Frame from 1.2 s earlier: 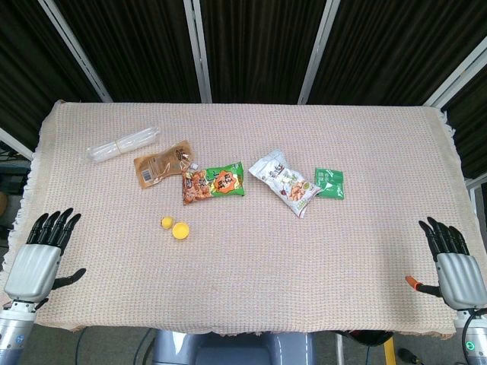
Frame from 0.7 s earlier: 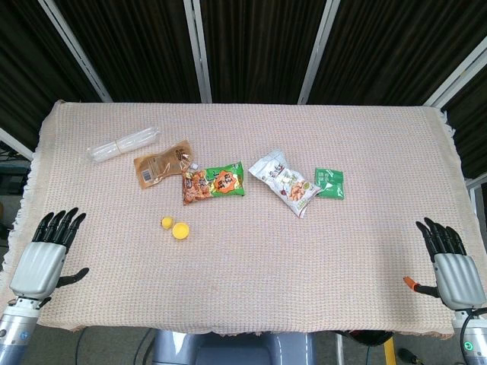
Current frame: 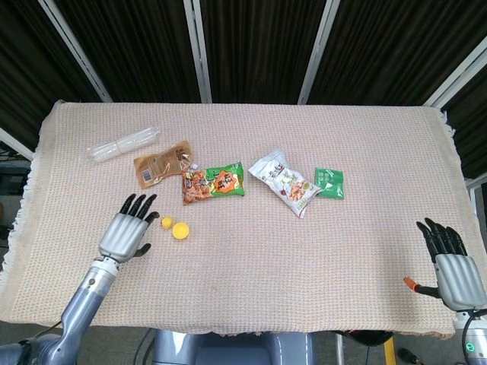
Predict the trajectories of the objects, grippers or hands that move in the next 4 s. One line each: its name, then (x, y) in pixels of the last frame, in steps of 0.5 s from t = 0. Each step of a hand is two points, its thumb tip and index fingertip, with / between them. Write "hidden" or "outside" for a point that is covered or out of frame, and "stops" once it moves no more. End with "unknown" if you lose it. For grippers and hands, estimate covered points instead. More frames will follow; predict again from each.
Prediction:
small yellow toy chick: (167, 222) (167, 222) (167, 222) (167, 223) (170, 222) (174, 225) (179, 229) stops
left robot hand: (150, 245)/(158, 215) (166, 233)/(173, 207) (166, 230)/(172, 206) (165, 231)/(171, 207) (167, 230)/(173, 206) (172, 232)/(178, 209) (176, 236)/(183, 211) (173, 238)/(181, 205) (146, 237)/(154, 192)

